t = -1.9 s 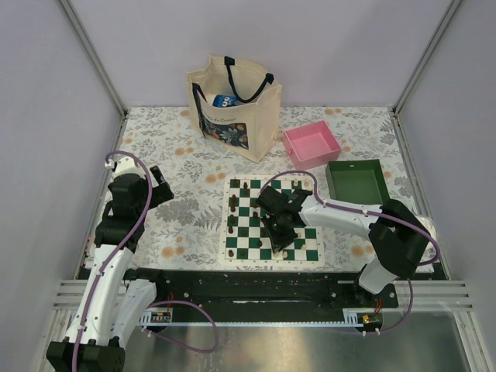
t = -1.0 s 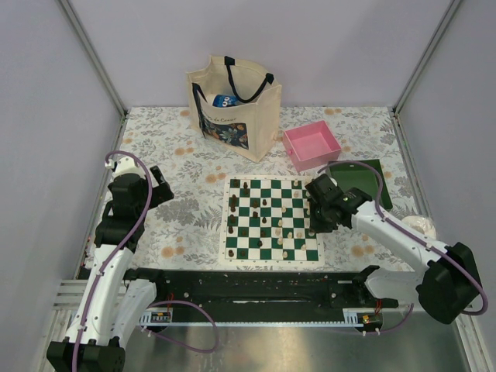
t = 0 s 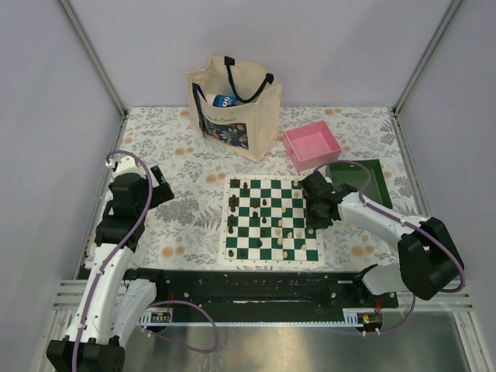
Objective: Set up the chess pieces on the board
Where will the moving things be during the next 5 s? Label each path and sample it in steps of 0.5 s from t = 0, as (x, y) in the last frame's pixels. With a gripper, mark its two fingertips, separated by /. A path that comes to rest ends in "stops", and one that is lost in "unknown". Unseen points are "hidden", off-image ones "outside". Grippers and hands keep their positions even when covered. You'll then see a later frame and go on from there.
robot's right gripper: (310, 227)/(313, 227) (310, 227)/(313, 227) (309, 228)/(312, 229) (309, 230)/(312, 230) (308, 229)/(314, 230) (299, 215)/(310, 215) (273, 239)/(285, 237) (273, 240)/(284, 238) (275, 241)/(284, 239) stops

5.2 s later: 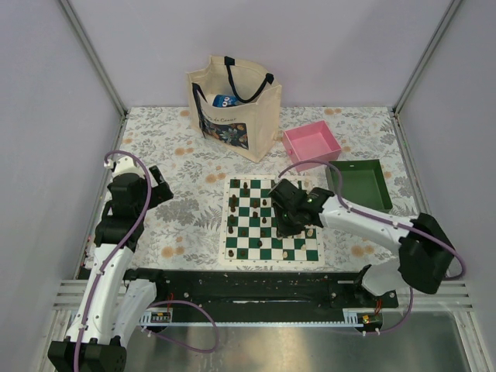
white chess knight: (282, 237) (311, 243) stops
robot's right gripper: (279, 235)/(283, 234) (310, 239)/(314, 240) (310, 241)/(315, 241) (309, 240)/(313, 241) (309, 242)/(314, 242) (308, 242)/(315, 243) (300, 222)/(311, 223) (272, 227)/(284, 226) (270, 230)/(281, 229) (272, 229)/(281, 227) (275, 228)/(279, 228)

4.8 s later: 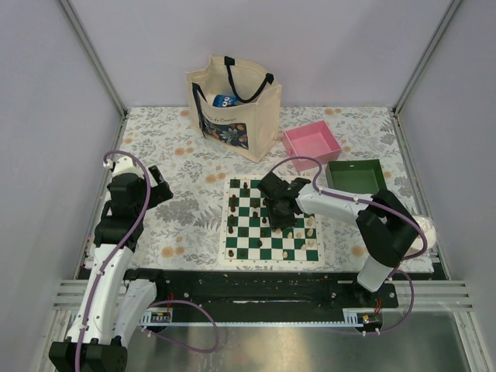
white chess rook: (278, 231) (278, 229) (310, 250) (312, 252) stops
robot's right gripper: (274, 229)/(281, 228) (277, 227)/(280, 227) (309, 247)/(312, 247) (316, 254)/(319, 254) (312, 249)/(315, 249) (311, 250)/(314, 250) (311, 252)/(316, 252) (308, 247)/(317, 247) (300, 242)/(308, 242) (299, 247)/(306, 247) (299, 246)/(306, 246)

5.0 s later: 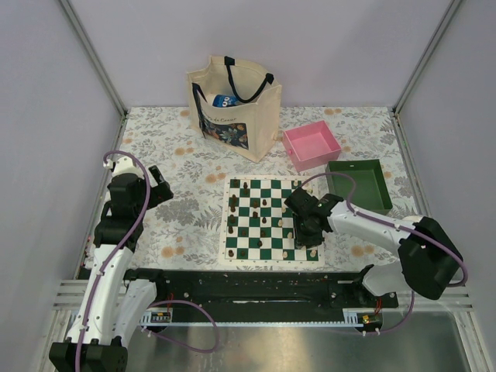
robot's right gripper: (299, 247)/(306, 246) (300, 246)/(306, 246) (301, 245)/(305, 245) (298, 242)/(301, 242) (299, 242)/(302, 242) (297, 240)/(301, 240) (289, 238)/(297, 237) (280, 250)/(290, 248) (280, 253)/(289, 251) (284, 254)/(287, 253) (294, 249)/(296, 248)

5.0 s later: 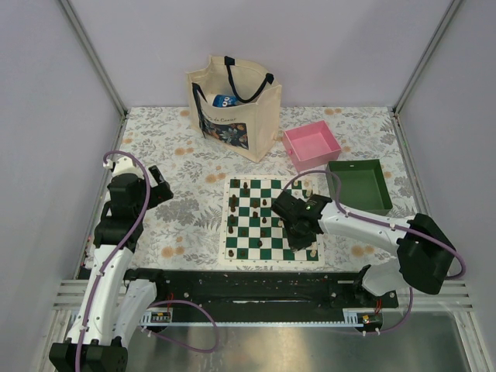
robot's right gripper: (294, 249)/(297, 248) (299, 254)/(301, 253) (297, 254)/(304, 253) (294, 235)/(303, 234) (297, 230)/(305, 229) (295, 230)/(302, 229) (297, 234)/(303, 234) (298, 234)/(301, 233) (298, 232)/(302, 231) (294, 226)/(301, 225) (287, 223)/(295, 222)

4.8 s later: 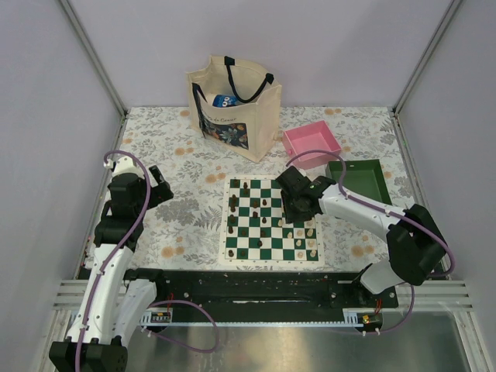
white chess pawn: (290, 235) (290, 235) (290, 235) (290, 235) (294, 229) (298, 225) stops
robot's right gripper: (289, 221)/(296, 220) (287, 230)/(295, 229) (285, 233)/(293, 232) (288, 234)/(291, 234) (291, 228)/(293, 228) (297, 221)/(300, 221) (296, 222)/(301, 222) (292, 213)/(300, 212) (280, 214)/(289, 213) (277, 223)/(286, 222) (278, 221)/(282, 221)

